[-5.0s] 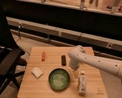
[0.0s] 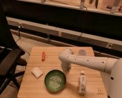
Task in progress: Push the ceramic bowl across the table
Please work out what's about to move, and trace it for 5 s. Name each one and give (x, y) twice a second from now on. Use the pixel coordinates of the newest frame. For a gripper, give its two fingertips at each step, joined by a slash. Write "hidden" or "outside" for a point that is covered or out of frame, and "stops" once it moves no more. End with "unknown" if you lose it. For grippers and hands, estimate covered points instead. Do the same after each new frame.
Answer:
green ceramic bowl: (55, 81) (55, 81) (55, 81) (54, 81) (54, 81) (54, 82) (54, 82) (53, 82) stops
robot's right gripper: (65, 75)/(65, 74) (65, 75)/(64, 74) (64, 75)/(64, 74) (64, 75)/(63, 74) (64, 75)/(63, 74) (63, 75)/(63, 74) (63, 75)/(63, 74) stops

